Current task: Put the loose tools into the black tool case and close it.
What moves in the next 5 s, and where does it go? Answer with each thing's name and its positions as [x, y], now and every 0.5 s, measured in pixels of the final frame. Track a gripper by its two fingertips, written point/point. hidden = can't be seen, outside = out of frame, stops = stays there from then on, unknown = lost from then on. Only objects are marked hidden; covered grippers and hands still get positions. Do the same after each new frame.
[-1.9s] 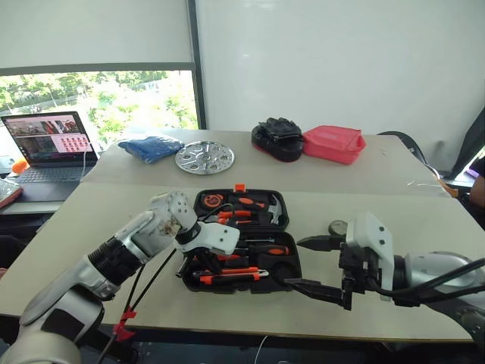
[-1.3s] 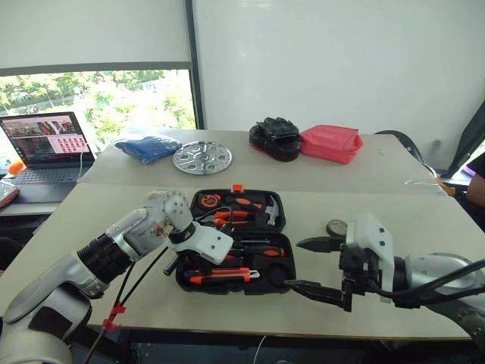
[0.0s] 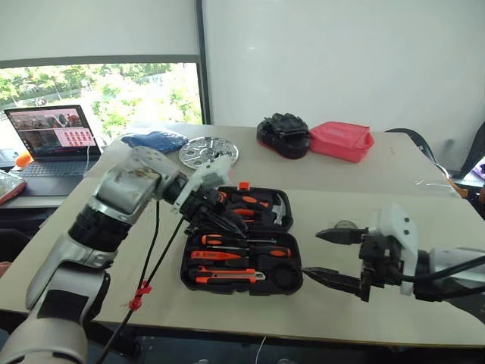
black tape roll: [346, 230] [346, 230] [336, 226] [339, 225] [343, 224] [331, 231] [298, 251] [284, 264] [283, 269] stops
left gripper: [248, 230]/[246, 238] [255, 181]/[255, 212] [257, 177]/[255, 209] [242, 179]/[243, 210] [235, 178]/[237, 210] [233, 184]/[235, 216] [234, 198]/[232, 231] [235, 204]/[232, 238] [234, 204]/[232, 238] [221, 206]/[221, 233] [183, 228]/[182, 231]
right gripper: [315, 234]/[301, 270] [446, 272]/[418, 292] [395, 227]/[375, 256] [358, 214]/[345, 233] [344, 217]/[338, 229] [326, 228]/[323, 237] [294, 253]/[290, 263] [282, 263]/[279, 278] [280, 254]/[278, 284] [304, 228]/[299, 249] [308, 240]/[308, 242]

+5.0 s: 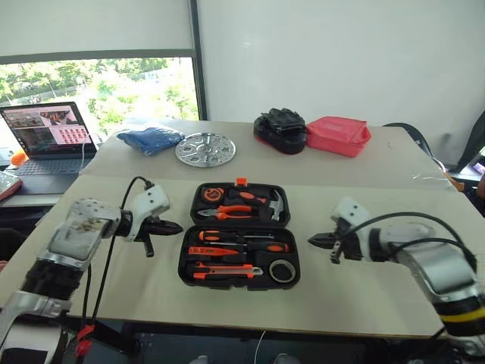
black tool case: [240, 238] [240, 238] [247, 252] [246, 261] [245, 261] stops
black tape roll: [283, 271] [283, 271] [292, 290] [293, 303] [293, 303] [293, 303] [293, 303] [292, 302] [291, 302] [290, 302] [286, 301]
orange utility knife: [228, 273] [228, 273] [233, 291] [232, 301] [232, 301] [232, 301] [232, 301] [232, 301] [231, 301] [230, 300] [226, 300]
left gripper: [183, 228]/[182, 231] [187, 243]/[186, 246] [189, 258]/[188, 262] [180, 256]/[182, 264] [176, 240]/[180, 252] [192, 233]/[194, 242] [209, 225]/[208, 231] [213, 223]/[211, 227] [209, 223]/[207, 228] [205, 224]/[204, 229] [200, 222]/[199, 227]
right gripper: [308, 240]/[308, 242] [299, 245]/[299, 249] [308, 267]/[308, 271] [319, 268]/[317, 275] [327, 248]/[322, 258] [314, 237]/[312, 245] [302, 225]/[301, 231] [296, 223]/[296, 227] [292, 227]/[292, 232] [288, 232]/[288, 236] [290, 232]/[290, 237]

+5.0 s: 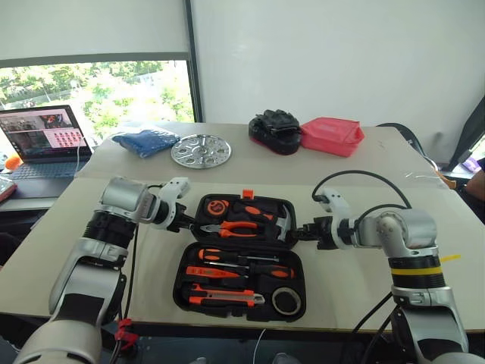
black tool case: [242, 259] [242, 255] [246, 245] [246, 247] [247, 249] [237, 272] [226, 283] [230, 283] stops
left gripper: [200, 222]/[199, 227] [201, 221]/[199, 224] [203, 212]/[202, 216] [199, 214]/[200, 219] [195, 216]/[197, 221] [179, 226]/[182, 261] [143, 264]/[147, 300] [139, 235]/[139, 252] [207, 214]/[205, 217] [211, 224]/[209, 226] [214, 231]/[212, 233]
right gripper: [290, 232]/[290, 237] [293, 231]/[293, 235] [299, 228]/[299, 232] [303, 233]/[302, 237] [308, 238]/[305, 242] [311, 274]/[312, 302] [328, 295]/[333, 332] [315, 308]/[317, 335] [294, 329]/[289, 334] [287, 329]/[283, 334] [282, 322]/[280, 328]

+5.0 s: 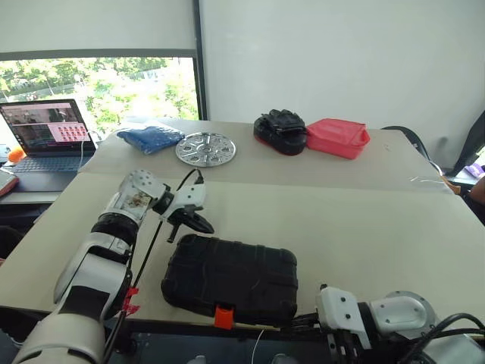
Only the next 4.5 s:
black tool case: [230, 283] [229, 268] stops
left gripper: [214, 231]/[212, 233] [207, 233]/[205, 235] [210, 231]/[208, 233] [237, 252]/[234, 255] [240, 251]/[237, 254] stops
right gripper: [282, 322]/[280, 328] [286, 284]/[286, 286] [297, 292]/[296, 294] [280, 300]/[280, 302] [259, 303]/[259, 306] [257, 294]/[258, 297] [265, 317]/[265, 319] [255, 298]/[255, 301] [257, 298]/[257, 301] [264, 302]/[264, 304]

